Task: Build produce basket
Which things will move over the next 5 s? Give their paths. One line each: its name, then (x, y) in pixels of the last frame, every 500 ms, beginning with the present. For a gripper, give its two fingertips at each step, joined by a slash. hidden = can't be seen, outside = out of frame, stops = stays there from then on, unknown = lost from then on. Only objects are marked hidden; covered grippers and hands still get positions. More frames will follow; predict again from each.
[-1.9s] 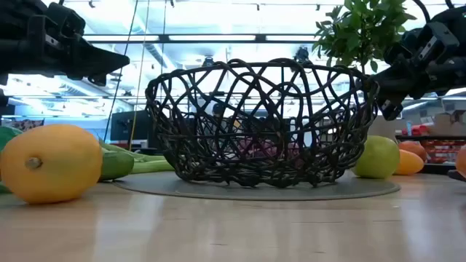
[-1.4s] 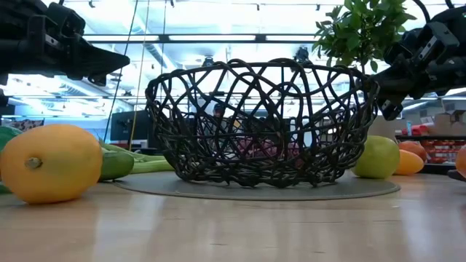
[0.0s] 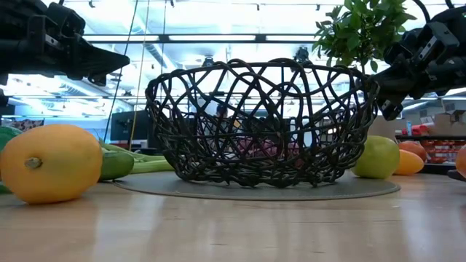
robot's left gripper: (130, 63)/(128, 62) (130, 63)/(129, 62) (130, 63)/(128, 62) (130, 60)/(128, 57) (139, 16)/(138, 13) outside outside outside outside (155, 21)/(155, 11) (133, 48)/(133, 26)
robot's right gripper: (357, 88)/(357, 89) (357, 88)/(357, 89) (357, 88)/(357, 89) (357, 88)/(357, 89) (357, 87)/(356, 88) (350, 77)/(349, 77) (349, 6)/(348, 7) outside (269, 31)/(269, 32) (262, 37)/(263, 38) (254, 32)/(254, 32)

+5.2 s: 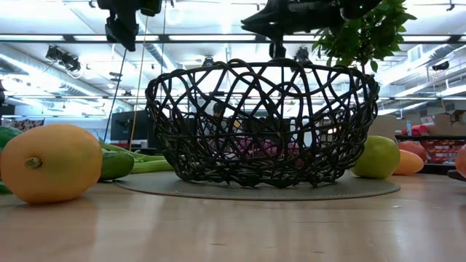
green cucumber: (95, 164) (95, 164) (95, 164) (95, 164) (96, 164) (100, 160) (99, 113) (118, 51) (235, 24) (248, 150) (249, 153)
black woven basket: (262, 123) (262, 123) (262, 123) (262, 123) (262, 123) (263, 123) (273, 124) stops
robot's left gripper: (133, 51)/(134, 30) (104, 90)/(91, 68) (80, 137)/(45, 123) (90, 147)/(60, 137) (97, 169)/(74, 163) (94, 170)/(82, 166) (93, 121)/(82, 113) (111, 60)/(102, 48) (236, 38)/(240, 25) (241, 61)/(257, 35) (156, 60)/(156, 30)
robot's right gripper: (243, 23)/(243, 27) (239, 6)/(240, 36) (238, 11)/(243, 45) (238, 12)/(243, 45) (240, 9)/(244, 44) (241, 11)/(245, 46) outside/(253, 19) outside/(281, 2) outside/(335, 20) outside/(365, 27) (371, 6)/(368, 35)

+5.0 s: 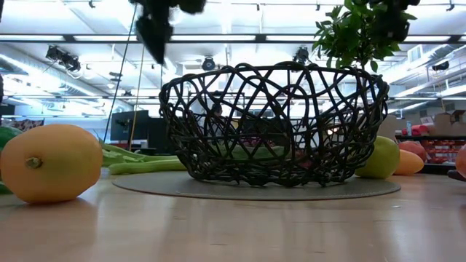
yellow-orange lemon: (51, 164) (51, 164) (51, 164) (51, 164) (51, 164) (66, 153) (103, 95) (168, 33) (246, 59) (299, 146) (300, 146)
robot's left gripper: (159, 62)/(162, 35) (125, 62)/(102, 18) (86, 74)/(141, 37) (68, 123)/(137, 103) (30, 133)/(107, 119) (28, 196)/(109, 183) (83, 127)/(139, 109) (204, 22)/outside (240, 56)/(261, 33) (180, 59)/(194, 29) (45, 33)/outside
robot's right gripper: (372, 6)/(368, 35) (365, 5)/(373, 41) (363, 17)/(372, 46) (391, 13)/(384, 44) (389, 14)/(384, 44) (387, 14)/(384, 44) (383, 13)/(381, 43) (372, 8)/(371, 39) (382, 18)/(385, 47) (390, 24)/(389, 50) (386, 23)/(384, 49)

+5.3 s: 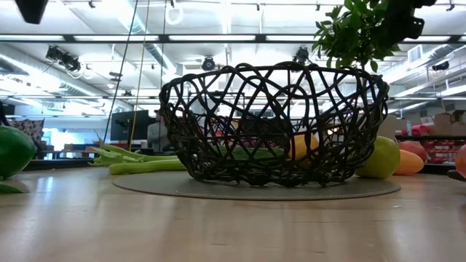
red carrot with green leaves: (0, 186) (0, 186) (0, 186) (0, 185) (9, 160) (32, 99) (87, 40) (188, 14) (272, 70) (291, 151) (291, 152)
robot's left gripper: (28, 23)/outside outside outside outside outside outside (87, 35)/(91, 20) (217, 11)/outside (248, 56)/(264, 37) (256, 37)/(277, 1) outside
robot's right gripper: (386, 21)/(382, 47) (386, 20)/(383, 47) (388, 22)/(388, 50) (386, 23)/(390, 50) (389, 23)/(393, 51) (390, 23)/(392, 50) (388, 23)/(388, 50) (389, 20)/(388, 48) (405, 12)/(408, 43) (424, 14)/(421, 45) (450, 35)/(457, 65)

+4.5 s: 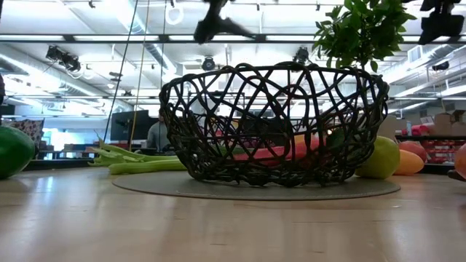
red apple: hidden hidden hidden hidden hidden hidden (451, 57) (377, 39) (308, 43) (246, 104) (216, 127)
robot's left gripper: (256, 37)/(277, 1) outside outside outside outside outside outside outside outside outside outside
robot's right gripper: (424, 14)/(421, 45) (450, 35)/(457, 65) outside outside outside outside outside (337, 4)/(349, 35) (301, 30)/(316, 59) (285, 23)/(306, 62) (368, 60)/(375, 81)

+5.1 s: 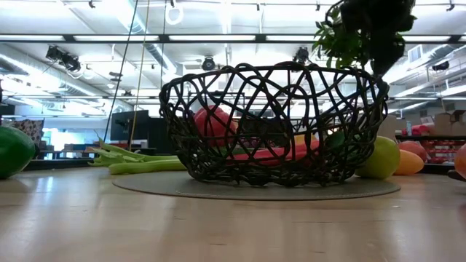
yellow-orange lemon: (301, 146) (301, 146) (301, 146) (299, 146) (296, 146) (296, 146) (296, 146) (296, 146) (296, 146) (286, 147) hidden
red carrot with green leaves: (291, 152) (291, 152) (291, 152) (288, 152) (284, 153) (284, 153) (284, 153) (283, 153) (283, 153) (280, 152) (280, 150)
red apple: (214, 127) (214, 127) (214, 127) (213, 127) (210, 127) (210, 127) (209, 127) (208, 127) (207, 130) (205, 130) (209, 129)
green apple: (376, 157) (376, 157) (376, 157) (376, 157) (376, 157) (374, 157) (373, 139) (372, 109) (339, 57) (330, 105) (219, 138)
robot's right gripper: (374, 60)/(376, 80) (388, 74)/(362, 89) (388, 111)/(361, 122) (369, 126)/(349, 129) (379, 137)/(363, 141) (383, 151)/(371, 154) (382, 154)/(376, 158) (385, 115)/(382, 123) (346, 49)/(353, 66) (312, 26)/(325, 59) (361, 17)/(374, 62)

